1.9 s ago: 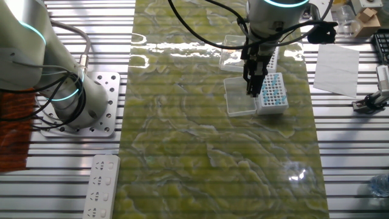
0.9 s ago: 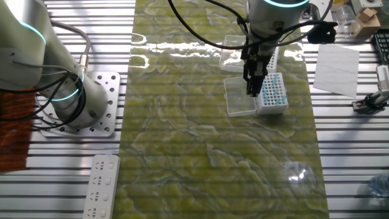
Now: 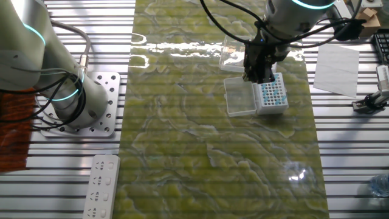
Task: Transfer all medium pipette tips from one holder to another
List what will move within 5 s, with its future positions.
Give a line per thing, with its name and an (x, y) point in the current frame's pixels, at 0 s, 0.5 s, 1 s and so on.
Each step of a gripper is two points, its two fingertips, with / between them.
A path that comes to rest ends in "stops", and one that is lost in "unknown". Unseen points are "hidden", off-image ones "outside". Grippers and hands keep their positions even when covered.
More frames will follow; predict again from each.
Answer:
gripper: (246, 78)/(247, 81) (247, 79)/(247, 79) (255, 80)/(255, 80) (267, 79)/(267, 79) (276, 75)/(276, 75) (285, 71)/(285, 71) (283, 72)/(283, 72) (266, 78)/(266, 78) (251, 83)/(251, 83) (246, 86)/(246, 86) (253, 83)/(253, 83)

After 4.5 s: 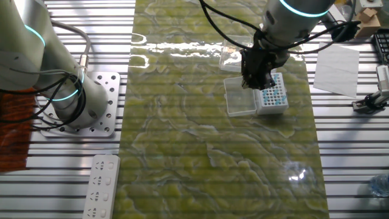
gripper: (246, 87)/(246, 87) (250, 84)/(250, 84) (275, 75)/(275, 75) (282, 72)/(282, 72) (257, 82)/(257, 82) (252, 92)/(252, 92) (255, 122)/(255, 122) (262, 108)/(262, 108) (269, 79)/(269, 79) (272, 75)/(272, 75) (279, 70)/(279, 70)

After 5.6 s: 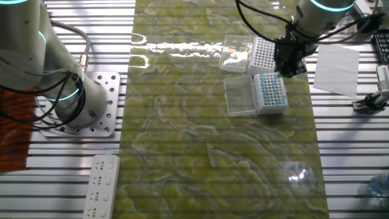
blue pipette tip: (276, 78) (276, 78) (276, 78) (276, 78) (275, 79) (275, 79) (276, 77) (273, 67) (273, 62) (273, 60) (271, 55)
gripper: (278, 74)/(278, 75) (277, 73)/(280, 78) (277, 74)/(280, 79) (276, 75)/(279, 80) (274, 74)/(277, 80) (274, 75)/(276, 80) (278, 72)/(278, 74) (275, 66)/(276, 67) (276, 55)/(276, 57) (276, 55)/(276, 57) (275, 52)/(276, 54)

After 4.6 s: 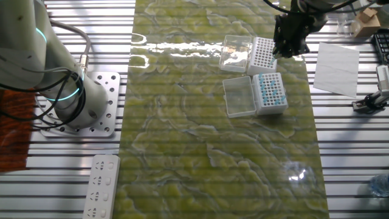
blue pipette tip: (273, 60) (270, 54) (266, 49) (258, 55) (257, 57) (257, 58) (257, 59) (256, 61) (256, 62) hidden hidden
gripper: (276, 55)/(276, 57) (273, 49)/(274, 51) (265, 45)/(266, 46) (259, 50)/(260, 52) (258, 53)/(259, 54) (258, 53)/(259, 54) (258, 53)/(259, 55) (258, 55)/(259, 56) (258, 55)/(260, 59) (255, 62)/(262, 71) (258, 69)/(262, 73)

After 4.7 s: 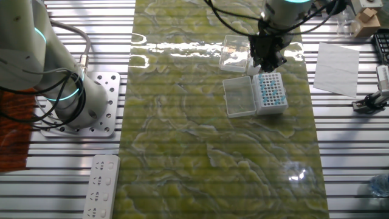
blue pipette tip: (260, 77) (260, 77) (260, 77) (260, 77) (261, 77) (262, 69) (264, 56) (265, 48) (264, 46) (262, 48) (261, 49)
gripper: (257, 68)/(261, 73) (259, 70)/(264, 74) (259, 71)/(263, 75) (259, 72)/(263, 76) (260, 75)/(262, 76) (263, 66)/(264, 67) (268, 50)/(269, 51) (266, 42)/(267, 43) (266, 41)/(267, 43) (265, 43)/(266, 44) (264, 45)/(265, 46)

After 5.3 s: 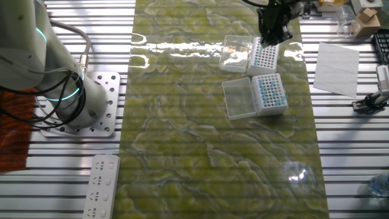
gripper: (263, 45)/(264, 46) (263, 45)/(264, 47) (262, 47)/(263, 48) (261, 47)/(262, 49) (260, 47)/(264, 52) (262, 58)/(267, 63) (271, 72)/(276, 76) (276, 78)/(281, 82) (272, 80)/(277, 84) (270, 82)/(273, 85) (272, 81)/(274, 82)

